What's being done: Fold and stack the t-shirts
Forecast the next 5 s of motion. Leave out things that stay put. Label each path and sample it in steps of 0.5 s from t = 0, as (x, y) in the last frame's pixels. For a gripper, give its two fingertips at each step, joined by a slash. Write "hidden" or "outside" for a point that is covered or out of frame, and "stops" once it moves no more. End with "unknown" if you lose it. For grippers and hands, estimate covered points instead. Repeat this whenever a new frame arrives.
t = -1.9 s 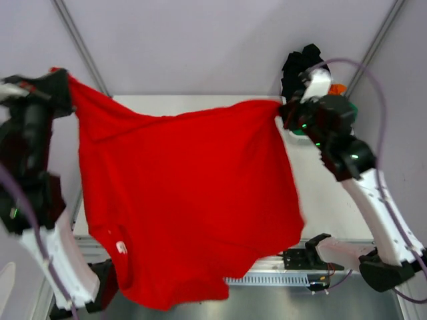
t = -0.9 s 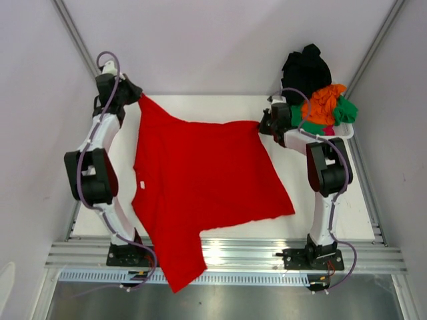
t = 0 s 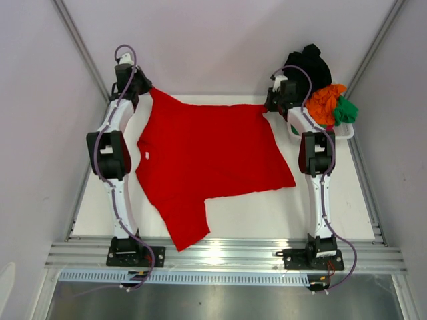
red t-shirt: (206, 159) (206, 160) (206, 161) (206, 161) (205, 161) (204, 163) (203, 167) (201, 170) (199, 172) stops
robot's left gripper: (151, 83)/(151, 83) (136, 67)/(154, 59) (151, 144)/(169, 133) (158, 177)/(160, 174) (153, 186)/(153, 186) (134, 186)/(134, 186) (135, 187)/(149, 176) (143, 194)/(149, 190) (140, 194)/(140, 194) (121, 198)/(137, 188) (132, 123)/(136, 118)
robot's right gripper: (265, 106)/(267, 105) (254, 94)/(271, 92) (246, 119)/(265, 120) (251, 153)/(268, 156) (257, 162)/(259, 162) (249, 175)/(250, 175) (249, 166)/(268, 167) (260, 156)/(278, 160) (260, 157)/(277, 161) (254, 145)/(270, 149) (256, 122)/(256, 122)

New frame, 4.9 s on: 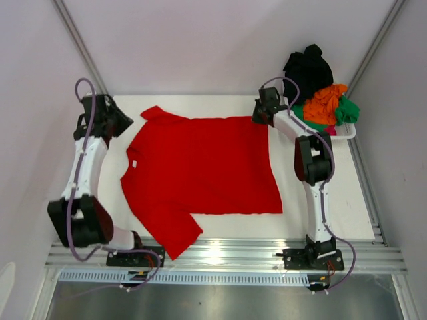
robot's left gripper: (127, 126)/(133, 121) (153, 121)/(157, 111) (155, 122)/(158, 112) (154, 126)/(155, 116) (154, 119)/(156, 112) (156, 125)/(158, 118) (159, 120)/(161, 114) (153, 125)/(157, 119) (129, 115)/(144, 105) (125, 105)/(144, 105) (141, 122)/(155, 125)

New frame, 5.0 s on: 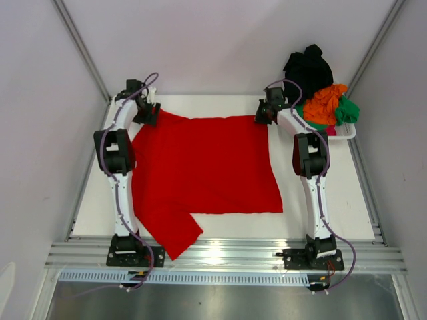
red t-shirt: (198, 173) (198, 173) (198, 173) (198, 174) (198, 175) (198, 175) (197, 183) (196, 187) stops
robot's left gripper: (141, 124)/(156, 127) (146, 121)/(146, 121) (155, 155)/(155, 155) (160, 174)/(160, 174) (156, 177)/(156, 177) (154, 183)/(154, 183) (152, 192)/(152, 192) (150, 200)/(150, 200) (136, 123)/(153, 112) (152, 126)/(160, 110) (130, 111)/(140, 97)
robot's right gripper: (254, 121)/(255, 121) (251, 116)/(259, 118) (244, 150)/(244, 150) (249, 160)/(249, 160) (248, 160)/(248, 160) (248, 163)/(248, 163) (249, 177)/(249, 177) (249, 180)/(249, 180) (244, 124)/(258, 127) (240, 123)/(255, 127) (249, 115)/(263, 120)

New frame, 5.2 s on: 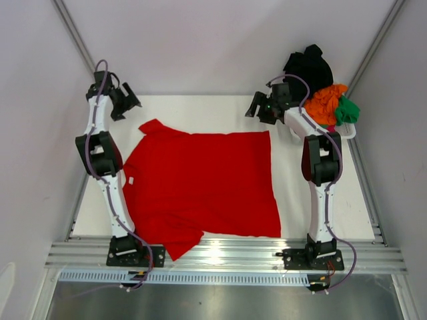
robot's left gripper: (126, 117)/(141, 107) (143, 137)/(152, 125) (143, 133)/(147, 120) (138, 131)/(142, 120) (144, 136)/(148, 126) (146, 134)/(147, 129) (146, 126)/(146, 126) (148, 125)/(148, 125) (144, 108)/(144, 108) (146, 104)/(146, 104) (147, 105)/(147, 105)
robot's right gripper: (247, 115)/(261, 120) (244, 118)/(258, 123) (241, 121)/(255, 125) (241, 121)/(255, 126) (242, 125)/(256, 129) (243, 124)/(258, 128) (246, 124)/(260, 129) (250, 122)/(264, 127) (252, 122)/(267, 127) (258, 126)/(272, 130) (259, 131)/(270, 134)

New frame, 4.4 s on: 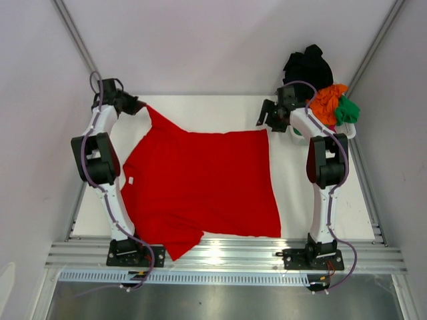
red t-shirt: (196, 185) (196, 185) (196, 185) (197, 178) (198, 166) (200, 153) (201, 153) stops
robot's left gripper: (146, 104)/(146, 104) (147, 105)/(147, 105) (148, 106)/(148, 106) (147, 93)/(147, 93) (146, 77)/(146, 77) (147, 67)/(147, 67) (151, 75)/(151, 75) (151, 83)/(151, 83) (153, 90)/(153, 90) (148, 92)/(148, 92) (144, 88)/(144, 88)
robot's right gripper: (258, 125)/(272, 130) (258, 132)/(271, 134) (266, 133)/(266, 133) (266, 125)/(266, 125) (264, 108)/(264, 108) (269, 100)/(269, 100) (270, 98)/(270, 98) (274, 103)/(274, 103) stops

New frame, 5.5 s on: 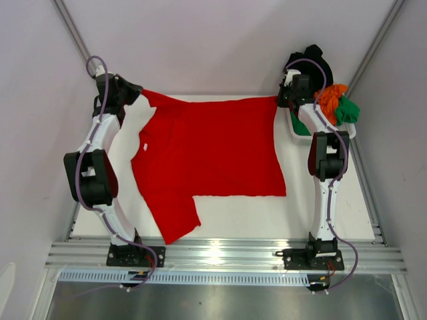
red t-shirt: (204, 154) (204, 154) (204, 154) (204, 154) (204, 156) (204, 158) (204, 159) (204, 161) (203, 164) (203, 166) (203, 168)
robot's left gripper: (141, 87)/(141, 87) (140, 85)/(140, 85) (139, 86)/(139, 86) (139, 91)/(139, 91) (140, 95)/(140, 95) (139, 98)/(139, 98) (139, 106)/(139, 106) (137, 110)/(137, 110) (136, 112)/(136, 112) (138, 119)/(138, 119) (136, 122)/(136, 122)
robot's right gripper: (277, 100)/(277, 100) (276, 100)/(276, 100) (276, 99)/(276, 99) (277, 96)/(277, 96) (277, 99)/(277, 99) (279, 102)/(279, 102) (280, 105)/(280, 105) (281, 108)/(281, 108) (281, 114)/(281, 114) (281, 119)/(281, 119) (280, 121)/(280, 121)

